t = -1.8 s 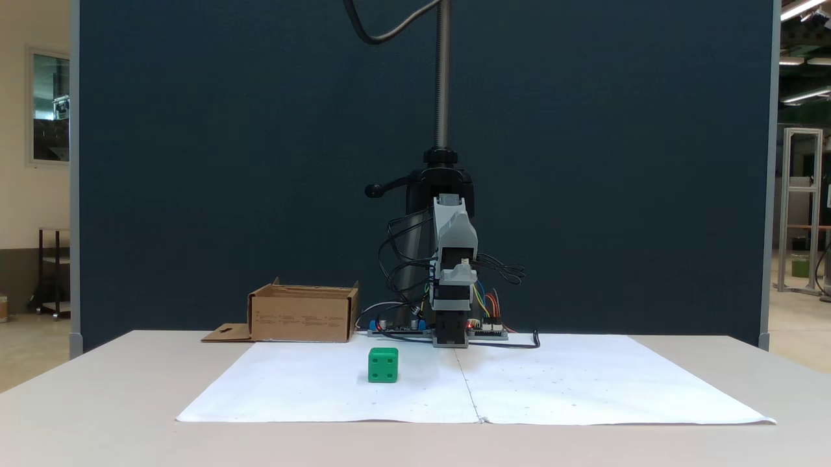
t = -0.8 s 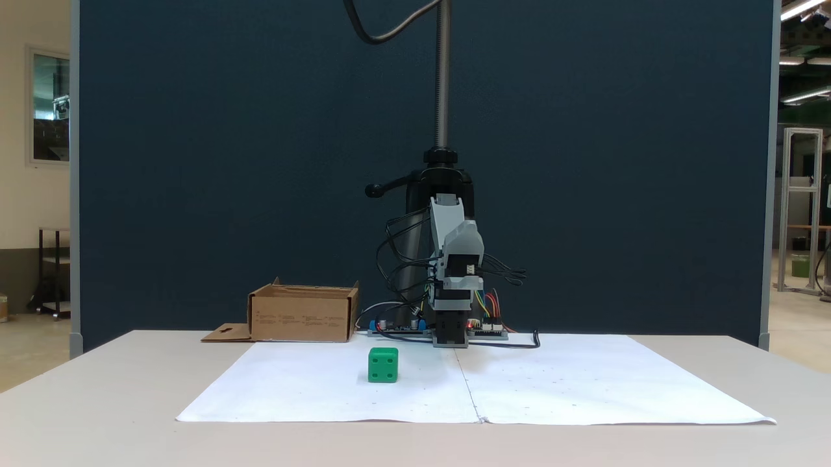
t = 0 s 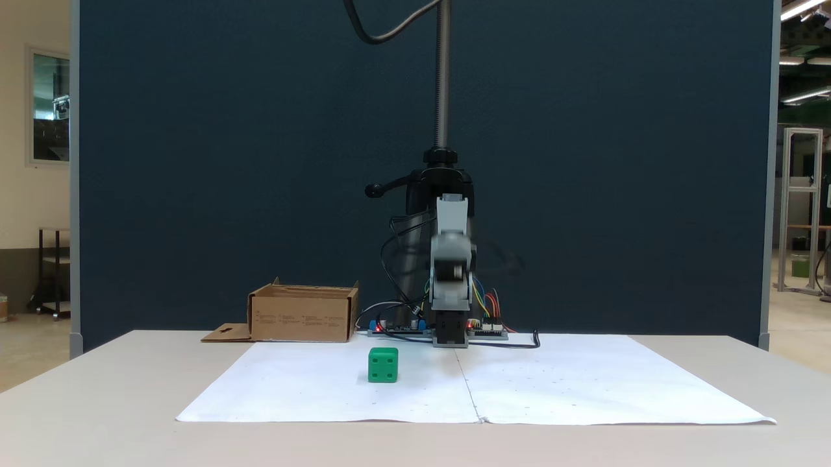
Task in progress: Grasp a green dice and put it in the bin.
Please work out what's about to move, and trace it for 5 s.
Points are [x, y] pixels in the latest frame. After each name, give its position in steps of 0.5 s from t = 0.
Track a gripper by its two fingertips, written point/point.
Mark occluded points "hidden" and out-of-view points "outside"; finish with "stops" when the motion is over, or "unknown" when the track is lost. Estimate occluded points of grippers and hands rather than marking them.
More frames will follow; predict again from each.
gripper: [454, 172]/[456, 213] [439, 145]/[441, 192] [348, 217]/[370, 250] [331, 268]/[368, 287] [330, 289]/[370, 310] [331, 293]/[370, 315] [326, 315]/[366, 336] [316, 332]/[356, 352] [314, 335]/[355, 355] [316, 348]/[358, 365] [310, 360]/[353, 376]

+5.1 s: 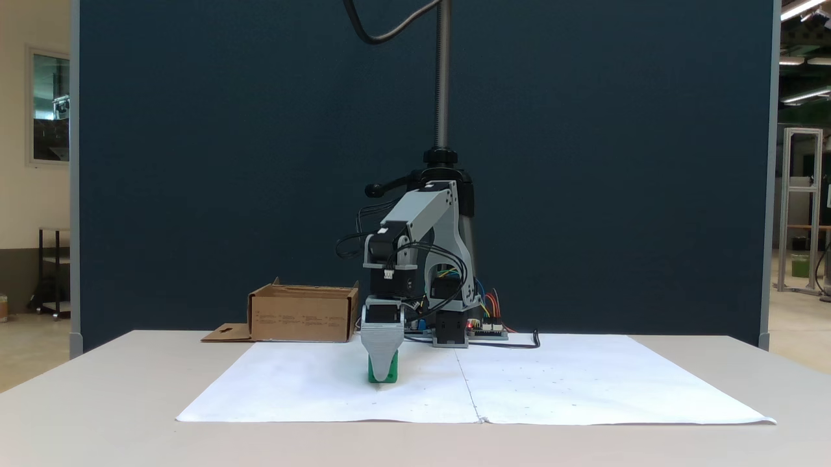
green dice: [383, 365] [381, 365] [360, 303] [319, 243] [288, 258] [301, 284] hidden hidden hidden hidden hidden
gripper: [308, 359]/[351, 376] [319, 371]/[341, 380] [296, 302]/[316, 317] [262, 168]/[271, 187] [236, 207]/[241, 222] [250, 256]/[257, 267] [236, 252]/[251, 274] [235, 147]/[245, 182] [314, 120]/[322, 169] [462, 147]/[460, 198] [469, 199]/[468, 244]

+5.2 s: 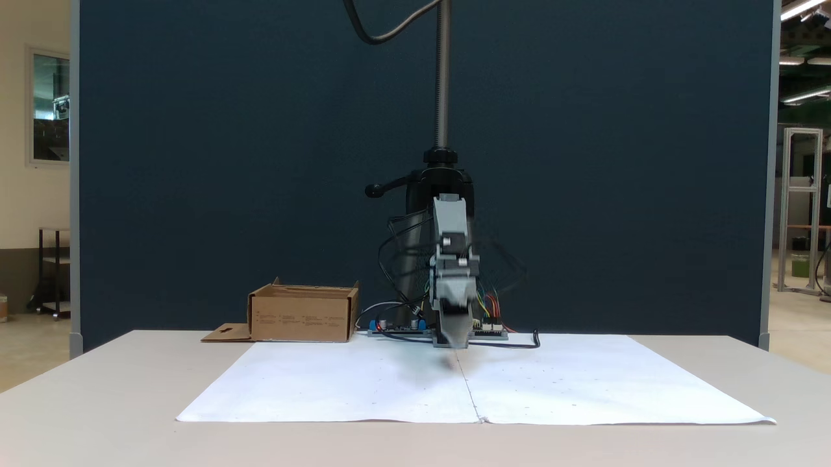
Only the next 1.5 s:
gripper: [470, 225]/[469, 270] [473, 228]/[475, 270] [468, 199]/[473, 238] [464, 181]/[470, 213]

